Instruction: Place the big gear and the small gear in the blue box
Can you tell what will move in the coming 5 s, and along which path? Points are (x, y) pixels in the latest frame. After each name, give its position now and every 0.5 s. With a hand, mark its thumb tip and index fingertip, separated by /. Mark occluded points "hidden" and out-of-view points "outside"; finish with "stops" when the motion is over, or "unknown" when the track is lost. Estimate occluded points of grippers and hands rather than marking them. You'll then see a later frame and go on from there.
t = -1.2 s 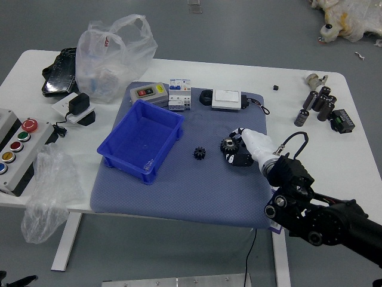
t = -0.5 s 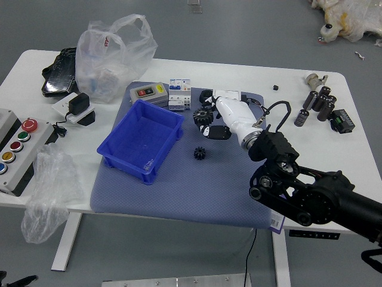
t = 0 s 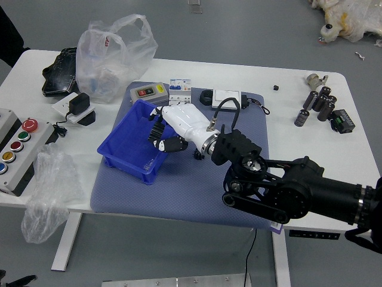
big black gear: (156, 132) (145, 152) (144, 155) stops
small black gear: (199, 153) (199, 153) (199, 153) (199, 153) (199, 153) (199, 153) (196, 147) (177, 131) (146, 137) (145, 146) (150, 151)
right robot hand: (155, 143)/(150, 118) (153, 150)/(147, 125) (179, 134)/(181, 99) (193, 153)/(197, 122) (194, 162)/(196, 136) (195, 160)/(196, 141) (193, 154)/(194, 140) (177, 138)/(175, 123) (151, 144)/(145, 128) (149, 150)/(143, 129) (155, 132)/(149, 91)
human hand on the left: outside outside (37, 35)/(36, 43) (69, 44)/(63, 50) (90, 22)/(86, 26) outside outside outside outside outside outside
human hand on the right: outside outside outside outside (208, 50)/(208, 56) (186, 46)/(187, 52) (147, 36)/(150, 41) (90, 20)/(91, 24) (11, 25)/(3, 19) outside outside

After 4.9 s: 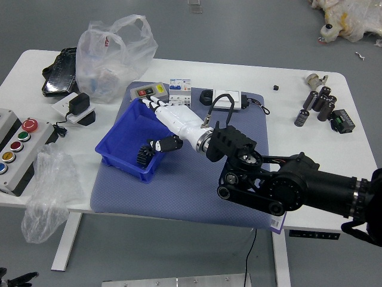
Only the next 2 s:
right robot hand: (149, 141)/(140, 100) (188, 103)/(194, 62) (258, 90)/(279, 56) (303, 81)/(334, 57) (302, 79)/(329, 59)

